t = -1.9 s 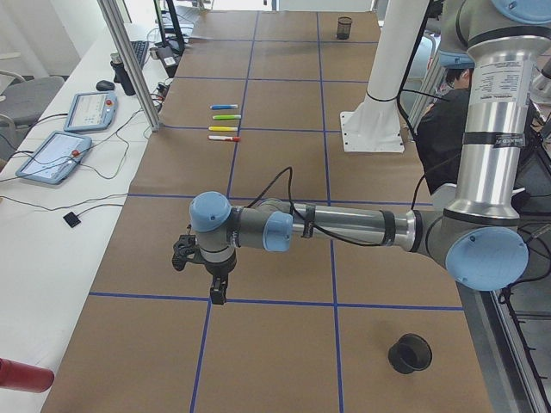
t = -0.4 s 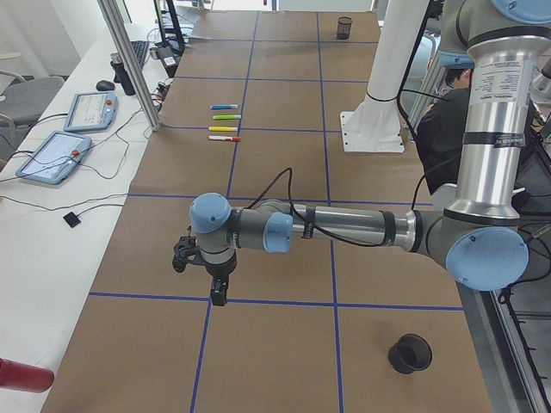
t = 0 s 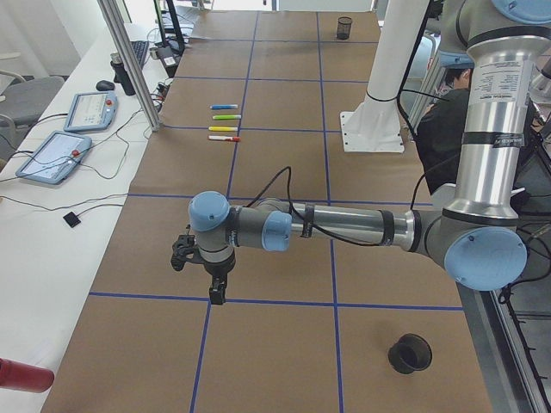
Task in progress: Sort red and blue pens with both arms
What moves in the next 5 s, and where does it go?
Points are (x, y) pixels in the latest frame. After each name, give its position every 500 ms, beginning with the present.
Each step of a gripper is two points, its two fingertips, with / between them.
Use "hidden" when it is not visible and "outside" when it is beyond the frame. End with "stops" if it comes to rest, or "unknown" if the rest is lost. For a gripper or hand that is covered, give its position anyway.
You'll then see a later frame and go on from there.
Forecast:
robot's left gripper: (222, 301)/(228, 271) (220, 299)/(227, 270) (214, 290)/(221, 261) (201, 249)/(213, 225) (200, 204)/(212, 185) (202, 167)/(211, 150) (218, 137)/(224, 122) (224, 136)/(229, 122) (228, 142)/(233, 130) stops
robot's right gripper: (266, 8)/(270, 2) (265, 8)/(269, 1) (264, 8)/(268, 2) (257, 11)/(260, 4) (252, 20)/(254, 14) (252, 33)/(252, 26) (248, 48)/(249, 40) (246, 53)/(248, 46) (245, 57)/(247, 49) stops

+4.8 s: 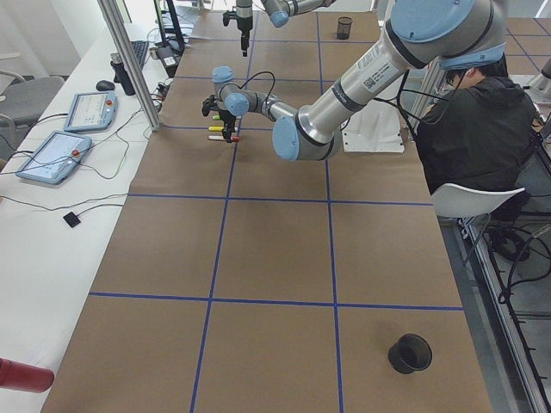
white pen with red cap: (224, 139) (224, 139) (224, 138) (224, 138) (225, 138) (216, 137) (203, 136) (193, 135) (191, 136) stops
robot's left gripper: (229, 143)/(233, 133) (229, 143)/(232, 135) (230, 142)/(232, 137) (230, 143)/(232, 138) (231, 142)/(233, 138) (229, 137)/(229, 134) (211, 134)/(212, 132) (200, 139)/(201, 136) stops
robot's right gripper: (245, 58)/(247, 49) (245, 58)/(247, 49) (245, 58)/(247, 50) (245, 58)/(247, 50) (245, 58)/(247, 50) (245, 58)/(247, 50) (241, 62)/(242, 54) (230, 79)/(232, 70) (229, 95)/(231, 85) (232, 106)/(234, 95) (232, 108)/(234, 98)

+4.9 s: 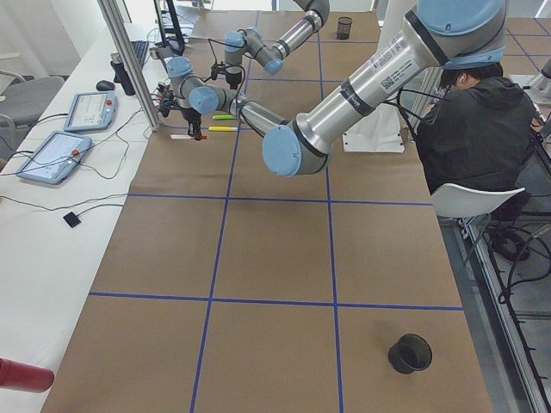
white pen with red cap: (189, 137) (189, 140) (189, 142) (189, 142) (189, 143) (189, 144) (184, 157) (184, 174) (201, 210) (216, 230) (227, 238)
blue pen: hidden hidden hidden hidden hidden hidden hidden (239, 55) (258, 34) (279, 20) (302, 12)
robot's left gripper: (198, 140)/(199, 137) (199, 141)/(199, 138) (199, 146)/(200, 143) (199, 146)/(200, 143) (199, 145)/(200, 143) (198, 147)/(199, 144) (188, 160)/(189, 157) (199, 177)/(200, 174) (217, 210)/(219, 206) (237, 250)/(239, 246) (255, 260)/(257, 256)
robot's right gripper: (232, 107)/(234, 97) (230, 111)/(231, 101) (229, 111)/(231, 102) (230, 110)/(231, 103) (230, 109)/(230, 107) (228, 99)/(229, 97) (234, 77)/(233, 75) (246, 54)/(246, 51) (264, 32)/(263, 30) (286, 20)/(286, 18) (311, 12)/(311, 11)

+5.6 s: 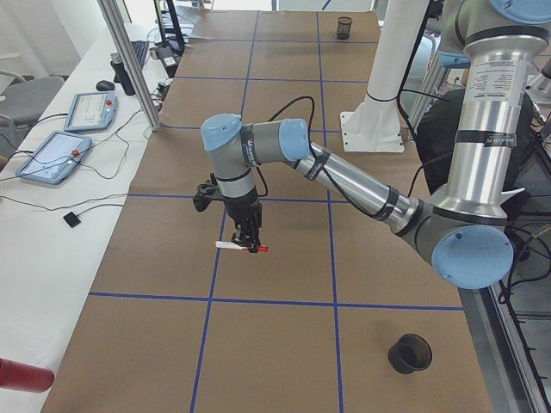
white pen with red cap: (241, 247) (239, 239) (238, 230) (239, 224) (239, 218) (239, 217) (240, 216) (240, 216) (250, 232) (262, 250) (298, 278)
blue pen: (328, 3) (337, 3) (345, 3) (347, 6) (347, 9) (347, 10) (345, 18) (343, 27) stops
robot's left gripper: (254, 252)/(256, 248) (252, 243)/(255, 239) (250, 236)/(252, 232) (251, 229)/(253, 225) (253, 225)/(255, 221) (253, 224)/(255, 220) (253, 223)/(256, 219) (253, 223)/(256, 219) (255, 228)/(257, 224) (265, 246)/(267, 242) (310, 288)/(311, 283)
robot's right gripper: (335, 0)/outside (344, 0)/outside (350, 3)/(351, 2) (352, 4)/(352, 3) (351, 8)/(352, 7) (351, 8)/(351, 7) (351, 9)/(351, 8) (349, 10)/(351, 6) (341, 9)/(345, 3) (321, 10)/(324, 2) (298, 6)/outside

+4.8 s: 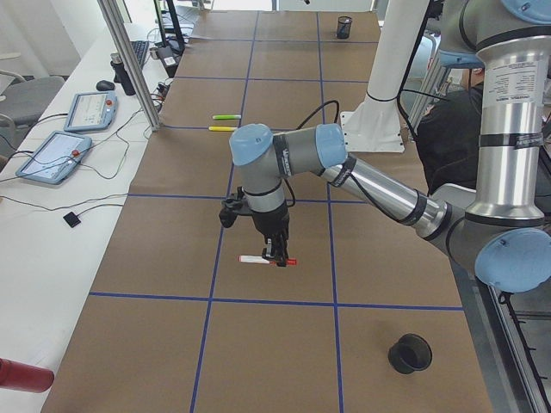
white pen with red cap: (268, 260) (335, 300) (399, 336) (433, 334) hidden hidden hidden hidden hidden hidden hidden
robot's left gripper: (284, 266)/(285, 261) (350, 313)/(349, 306) (417, 333)/(414, 327) (447, 325)/(442, 320) (448, 326)/(443, 321) (441, 330)/(436, 325) (440, 331)/(435, 326) (443, 331)/(437, 327) (442, 331)/(436, 327) (445, 341)/(423, 322) (409, 353)/(384, 322)
robot's right gripper: (309, 7)/outside (291, 4)/outside (283, 4)/outside (280, 6)/outside stops

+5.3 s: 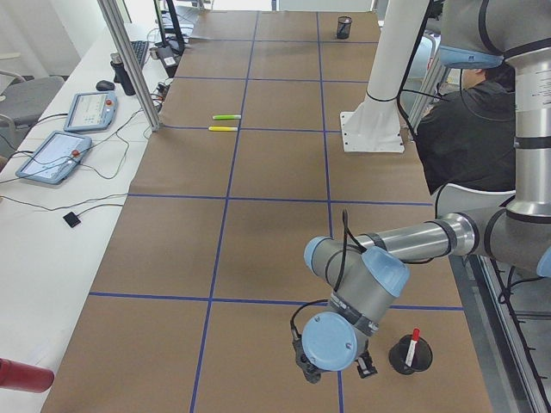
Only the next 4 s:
robot's left gripper: (367, 357)/(349, 320) (289, 351)/(285, 310) (245, 323)/(247, 287) (231, 298)/(235, 266) (227, 293)/(233, 262) stops
robot's right gripper: (276, 3)/outside (271, 4)/outside (265, 10)/(267, 3) (261, 15)/(264, 9) (260, 15)/(263, 9) (260, 15)/(264, 9) (266, 15)/(270, 10) stops

